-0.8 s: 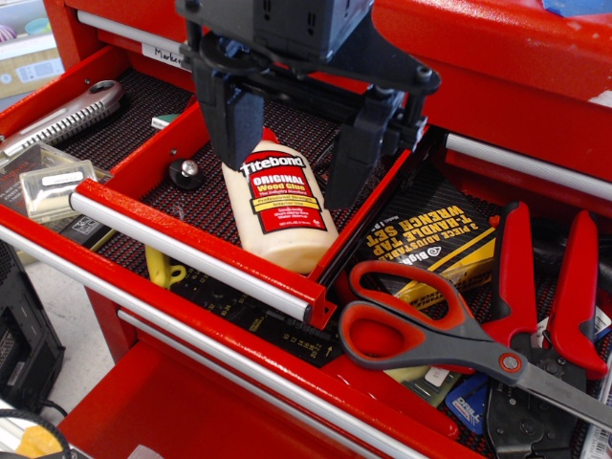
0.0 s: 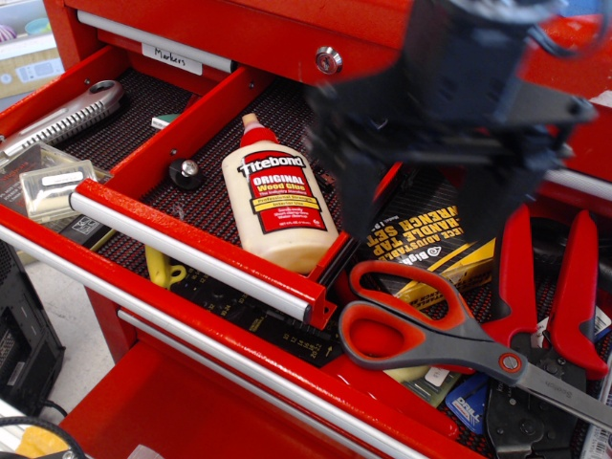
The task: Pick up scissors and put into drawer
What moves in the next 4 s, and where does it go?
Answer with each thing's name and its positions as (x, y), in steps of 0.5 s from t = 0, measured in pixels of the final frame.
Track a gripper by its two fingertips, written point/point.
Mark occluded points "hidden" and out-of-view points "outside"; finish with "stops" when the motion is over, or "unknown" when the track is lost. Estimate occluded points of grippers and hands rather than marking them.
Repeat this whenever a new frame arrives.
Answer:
red and gray scissors: (471, 346) (471, 346) (471, 346) (471, 346) (469, 346) (487, 338) (517, 276) (439, 181) (322, 124)
black robot gripper: (359, 237)/(476, 242) (461, 306)/(506, 272) (491, 359)/(518, 312) (484, 389)/(510, 337) (482, 386)/(503, 345) (507, 372)/(522, 344) (539, 316)/(557, 289) (449, 225)/(475, 202) (320, 166)/(358, 153)

